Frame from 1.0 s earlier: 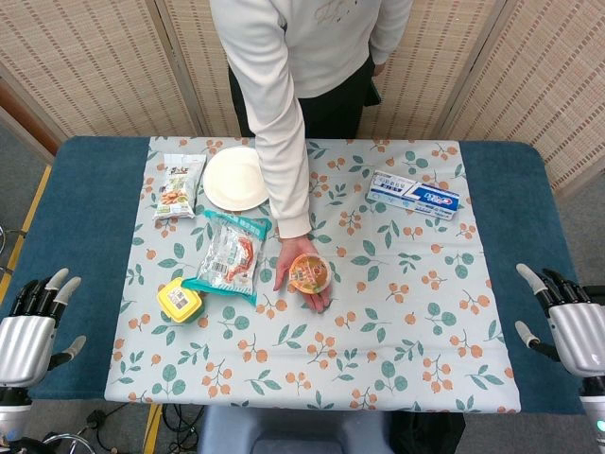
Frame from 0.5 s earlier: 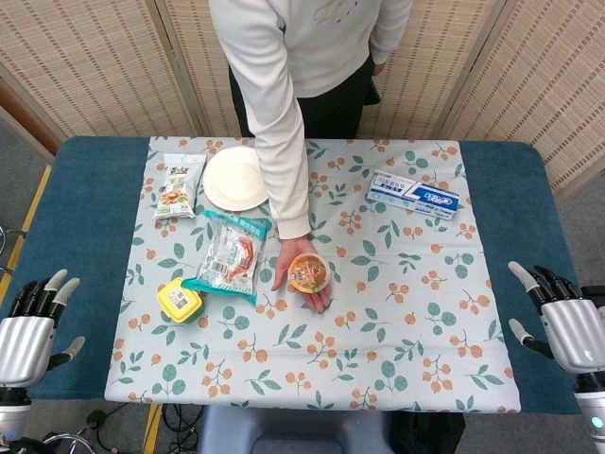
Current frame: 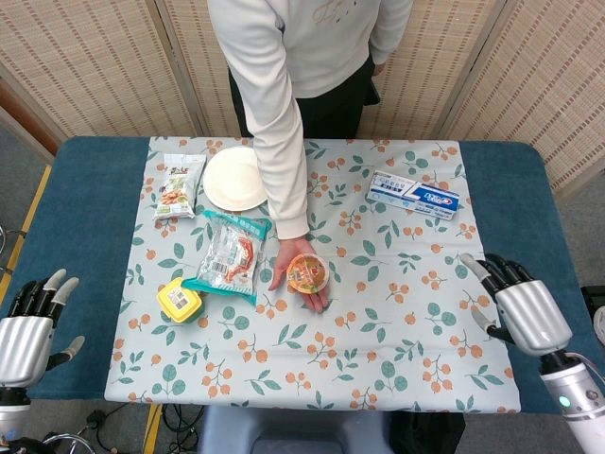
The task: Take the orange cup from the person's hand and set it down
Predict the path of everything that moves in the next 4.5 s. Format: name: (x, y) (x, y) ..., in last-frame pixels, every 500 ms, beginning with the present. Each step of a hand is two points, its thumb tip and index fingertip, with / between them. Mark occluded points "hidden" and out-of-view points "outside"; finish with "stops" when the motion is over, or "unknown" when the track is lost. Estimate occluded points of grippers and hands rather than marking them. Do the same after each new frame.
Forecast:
orange jelly cup: (307, 273) (307, 274) (305, 274) (304, 275) (303, 276) (323, 261) (365, 249) stops
left robot hand: (81, 338)/(76, 279) (79, 340)/(72, 281) (75, 343)/(68, 283) (70, 346)/(61, 286) (66, 348)/(57, 288) (67, 346)/(58, 287) (73, 344)/(65, 286) (70, 347)/(62, 288) (73, 344)/(64, 285) (78, 338)/(70, 279)
right robot hand: (474, 308)/(462, 256) (405, 320)/(373, 262) (351, 312)/(311, 258) (318, 301)/(283, 253) (312, 297)/(283, 258) (330, 282)/(305, 244) (366, 270)/(350, 233) (364, 274)/(350, 236) (380, 270)/(361, 218) (439, 276)/(427, 226)

